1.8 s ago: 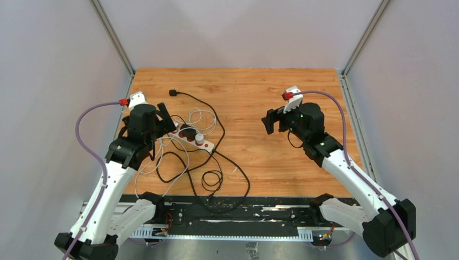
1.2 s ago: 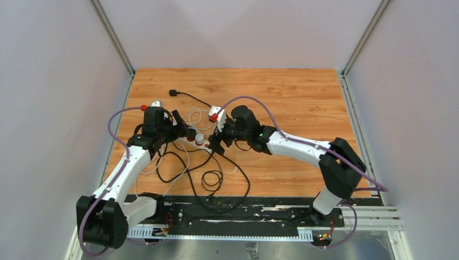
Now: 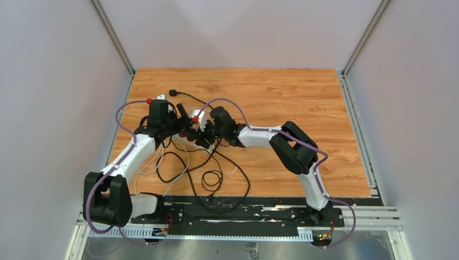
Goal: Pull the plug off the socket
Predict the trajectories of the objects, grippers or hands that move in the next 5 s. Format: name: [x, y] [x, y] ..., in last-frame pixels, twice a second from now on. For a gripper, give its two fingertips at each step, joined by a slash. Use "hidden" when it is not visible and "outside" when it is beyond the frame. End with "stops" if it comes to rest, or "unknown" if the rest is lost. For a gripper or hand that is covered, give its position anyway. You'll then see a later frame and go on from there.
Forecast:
white charger with long cable: hidden hidden hidden hidden hidden hidden hidden hidden [225, 96] [276, 56] [300, 62]
robot's right gripper: [195, 143]/[199, 133] [195, 143]/[198, 136] [195, 143]/[197, 136] [195, 143]/[197, 136] [195, 143]/[198, 137] [195, 143]/[197, 136] [195, 143]/[198, 136] [199, 142]/[202, 135] [208, 113]/[213, 104] [268, 55]/[277, 48] [298, 62]/[306, 59]

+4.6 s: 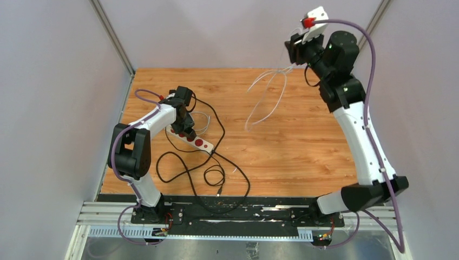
white power strip with red sockets: [191, 139] [192, 140] [193, 141] [193, 141] [192, 139] [193, 139] [195, 139] [199, 140] [207, 139] stops
white charger with long cable: [295, 41] [299, 73] [298, 113] [297, 134] hidden hidden hidden [297, 134] hidden hidden hidden
black power adapter: [189, 133] [190, 134] [191, 134] [190, 134] [190, 133] [192, 134] [194, 134] [198, 134] [208, 133] stops
small white plug with thin cable: hidden hidden hidden [179, 125] [177, 124] [178, 124] [178, 126] [181, 129] [190, 131] stops
robot's left gripper: [182, 132]/[189, 128] [182, 132]/[190, 128] [182, 132]/[192, 127] [171, 122]/[190, 112] [151, 126]/[170, 114] [154, 141]/[169, 127] [159, 139]/[173, 125] [160, 142]/[174, 128] [174, 115]/[188, 112] [183, 127]/[196, 126] [183, 131]/[194, 131]
robot's right gripper: [286, 42]/[295, 38] [298, 77]/[306, 76] [293, 108]/[304, 109] [292, 103]/[311, 103] [219, 130]/[230, 115] [189, 140]/[198, 126] [186, 136]/[190, 130] [193, 138]/[196, 132] [205, 138]/[207, 131] stops

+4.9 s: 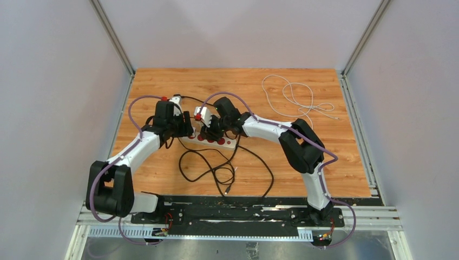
robot's left gripper: [182, 130]/[193, 130] [187, 129]/[197, 129] [190, 130]/[197, 130] [191, 132]/[197, 132] [192, 134]/[198, 133] [193, 135]/[199, 135] stops

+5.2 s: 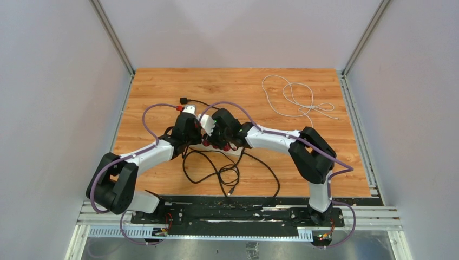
white power strip with red sockets: [215, 146] [216, 146] [217, 146] [217, 146] [219, 145] [220, 145] [222, 147] [223, 149] stops
black power adapter: [216, 139] [217, 138] [217, 138] [217, 137] [219, 129] [222, 131] [229, 137] [236, 143] [231, 142] [220, 140] [216, 135]
robot's left gripper: [194, 136]/[200, 136] [195, 137]/[202, 136] [195, 137]/[202, 137] [195, 137]/[202, 137] [198, 137]/[204, 137] [199, 137]/[205, 137] [202, 138]/[208, 139] [200, 140]/[210, 140] [192, 146]/[209, 147] [206, 144]/[218, 149] [214, 141]/[221, 145]
robot's right gripper: [213, 144]/[216, 137] [215, 142]/[218, 137] [214, 146]/[216, 139] [215, 142]/[217, 136] [219, 132]/[223, 126] [222, 134]/[225, 128] [234, 147]/[235, 139] [240, 148]/[241, 141] [233, 143]/[236, 137] [221, 144]/[223, 139] [217, 138]/[218, 134]

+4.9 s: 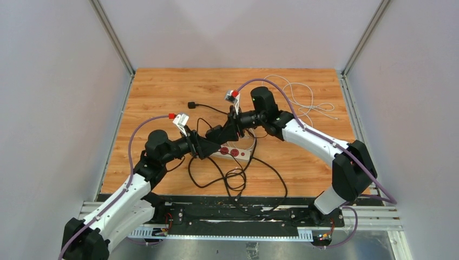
black power adapter: [216, 135] [214, 135] [215, 135] [216, 137] [225, 95] [237, 46] [254, 21] [274, 46] [292, 71] [292, 94] [291, 107]
robot's left gripper: [214, 142]/[221, 146] [216, 138]/[221, 142] [217, 139]/[219, 141] [217, 140]/[219, 141] [218, 95]/[222, 96] [223, 28]/[228, 30] [257, 18]/[262, 18] [293, 38]/[297, 40] [289, 77]/[295, 78] [292, 97]/[297, 98] [285, 106]/[301, 108]
robot's right gripper: [217, 139]/[218, 135] [216, 138]/[216, 135] [218, 137]/[218, 134] [236, 127]/[240, 117] [261, 119]/[278, 111] [281, 115]/[303, 112] [293, 114]/[317, 115] [298, 113]/[322, 115] [302, 116]/[326, 119] [300, 117]/[324, 120] [298, 118]/[322, 120]

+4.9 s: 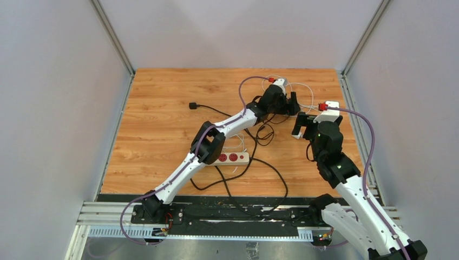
robot's left gripper: [285, 107]/[300, 108] [275, 74]/[295, 81] [188, 115]/[211, 117] [164, 159]/[182, 148] [173, 163]/[187, 152] [182, 164]/[192, 155] [188, 160]/[194, 155] [192, 151]/[193, 150] [192, 151]/[193, 151] [192, 156]/[193, 156] [192, 156]/[193, 155]
robot's right gripper: [298, 118]/[322, 120] [291, 121]/[314, 121] [244, 145]/[254, 127] [208, 154]/[205, 134] [201, 165]/[198, 148] [201, 162]/[200, 152] [200, 160]/[200, 153] [202, 158]/[202, 151] stops

